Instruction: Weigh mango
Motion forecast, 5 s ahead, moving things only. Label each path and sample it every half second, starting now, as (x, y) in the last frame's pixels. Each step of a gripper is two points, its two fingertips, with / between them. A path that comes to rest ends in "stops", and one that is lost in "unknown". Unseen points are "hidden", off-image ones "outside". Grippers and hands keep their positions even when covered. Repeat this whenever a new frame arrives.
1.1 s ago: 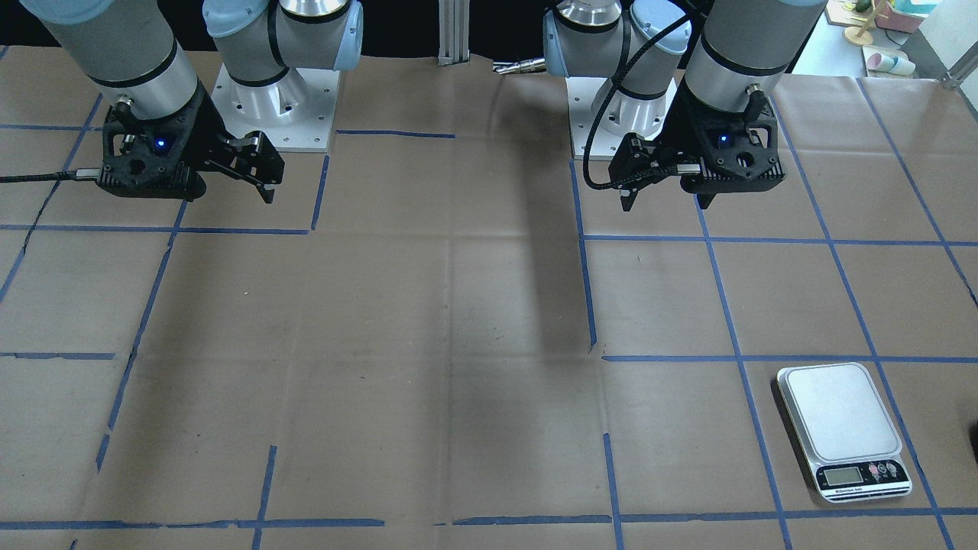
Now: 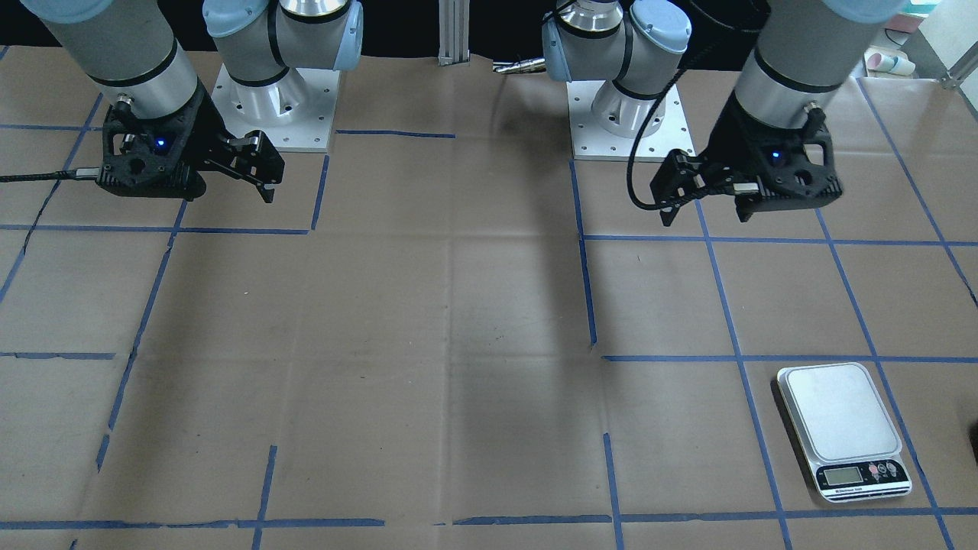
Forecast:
robot's left gripper: (737, 218)/(668, 221) (927, 279)/(859, 284) outside outside outside outside outside/(976, 461) outside outside/(954, 424) (889, 410)/(854, 413) (874, 425)/(838, 429)

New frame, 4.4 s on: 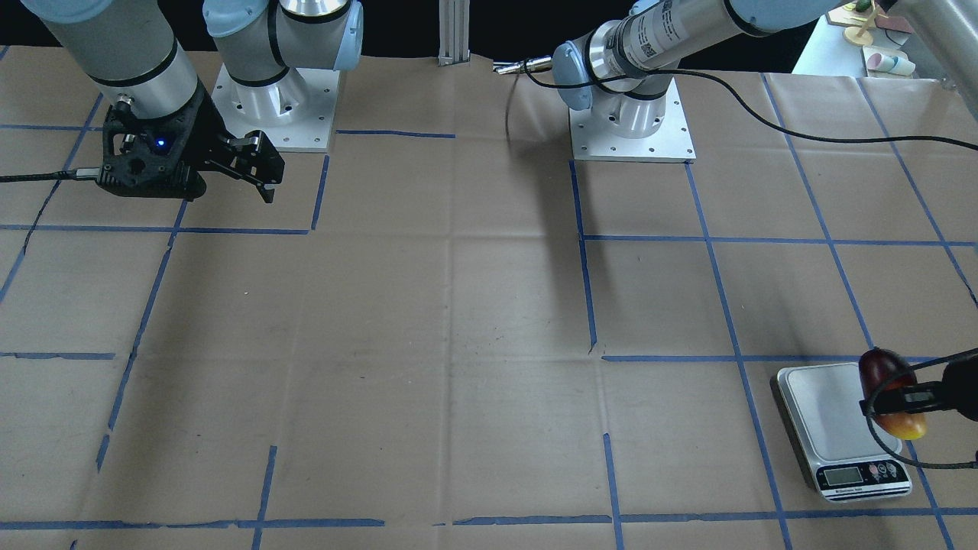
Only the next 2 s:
red-yellow mango: (892, 394) (881, 402) (870, 411) stops
robot's left gripper: (901, 406)/(866, 409) (871, 424)/(836, 428) (916, 420)/(862, 426) (921, 343)/(862, 357) (808, 279)/(743, 294)

